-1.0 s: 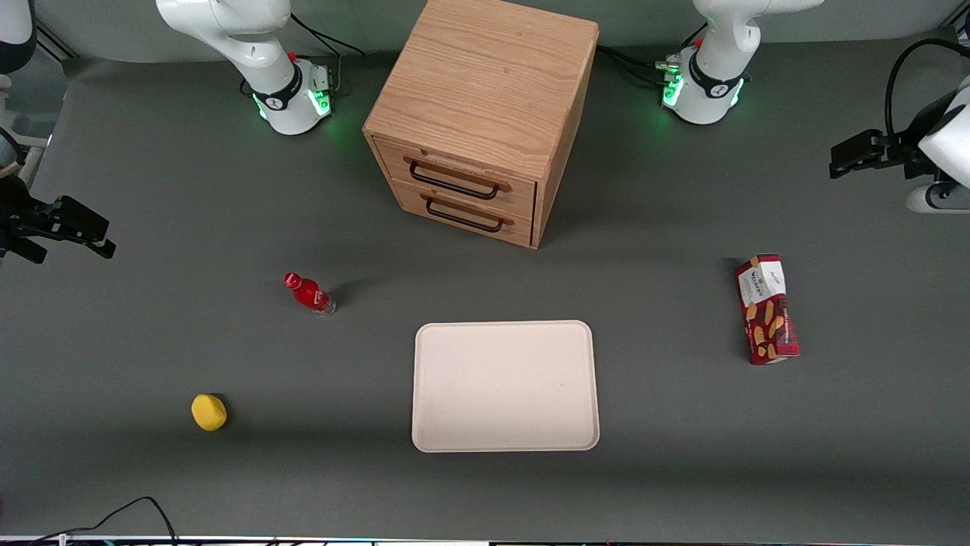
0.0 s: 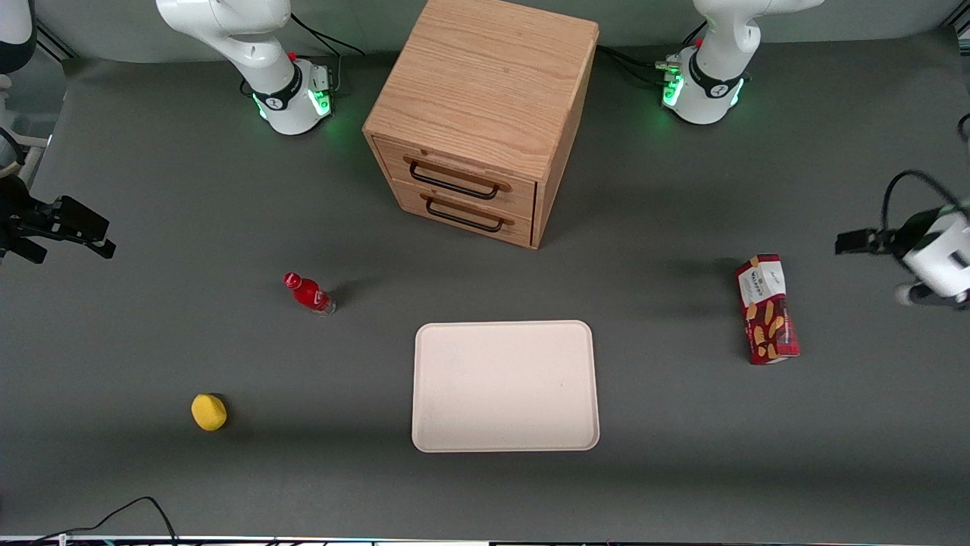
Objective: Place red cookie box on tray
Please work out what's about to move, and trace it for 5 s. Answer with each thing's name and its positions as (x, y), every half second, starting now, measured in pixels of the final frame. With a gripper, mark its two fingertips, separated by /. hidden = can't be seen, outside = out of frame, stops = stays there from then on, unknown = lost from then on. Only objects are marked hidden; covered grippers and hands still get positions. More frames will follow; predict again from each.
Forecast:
red cookie box: (767, 309) (767, 309) (767, 309) (769, 309) (780, 300) (821, 281) (677, 306) (602, 377) (593, 380) (586, 380) (584, 381)
gripper: (837, 250)/(893, 253) (799, 271)/(848, 276) (767, 296)/(811, 301) (761, 305)/(779, 307) (772, 297)/(777, 298) (815, 278)/(820, 278) (665, 299)/(670, 299) (596, 375)/(600, 374) (586, 381)/(591, 381) (585, 379)/(620, 376) (699, 306)/(754, 300)

